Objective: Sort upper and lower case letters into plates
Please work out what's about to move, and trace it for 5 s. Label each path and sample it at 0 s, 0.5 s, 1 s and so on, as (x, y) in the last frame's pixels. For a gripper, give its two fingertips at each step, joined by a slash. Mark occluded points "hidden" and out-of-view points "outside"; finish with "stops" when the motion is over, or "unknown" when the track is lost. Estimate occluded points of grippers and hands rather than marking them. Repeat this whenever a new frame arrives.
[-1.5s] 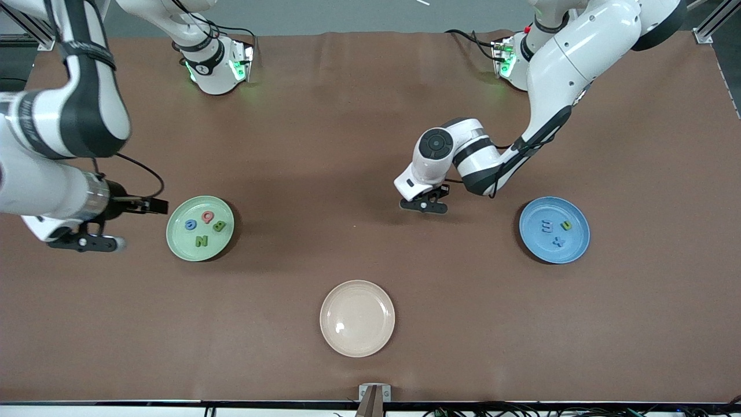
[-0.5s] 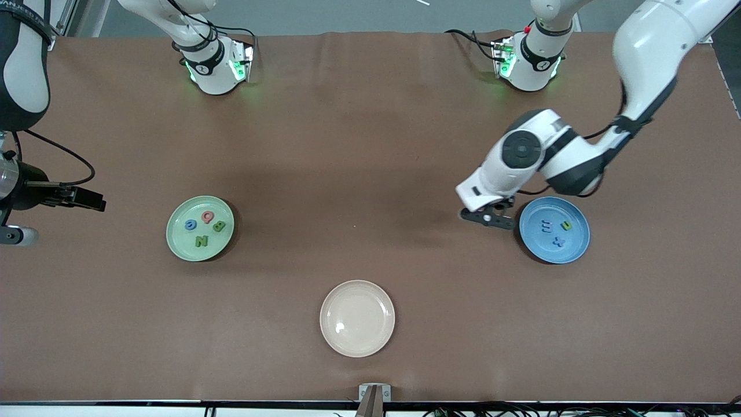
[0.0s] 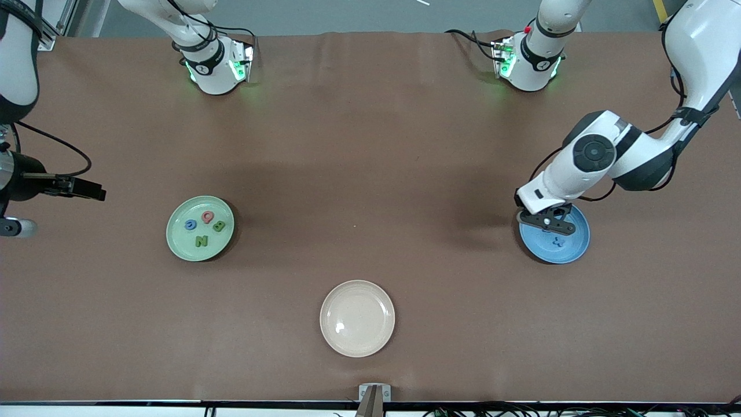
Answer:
robot's left gripper: (525, 211)/(538, 214) (555, 212)/(567, 216) (553, 215)/(564, 219) (550, 215)/(561, 220) (548, 215)/(564, 221) (542, 212)/(573, 223) (546, 205)/(580, 214) (575, 197)/(614, 204) (610, 177)/(652, 179) (628, 173)/(671, 174) (646, 172)/(692, 172)
robot's right gripper: (59, 191)/(103, 195) (62, 175)/(106, 178) (66, 155)/(110, 157) (58, 146)/(103, 149) stops

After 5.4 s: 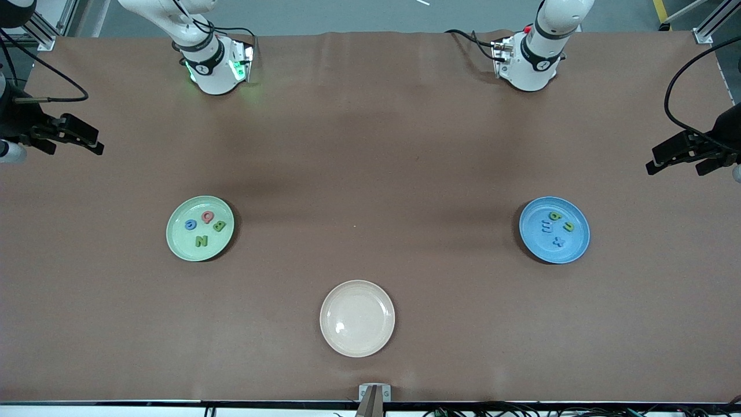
robot's left gripper: (649, 171)/(695, 172) (661, 174)/(710, 173) (661, 174)/(710, 173) (652, 179)/(702, 179) (642, 179)/(693, 178) (643, 177)/(695, 176) (640, 174)/(691, 174) (637, 166)/(688, 166) stops

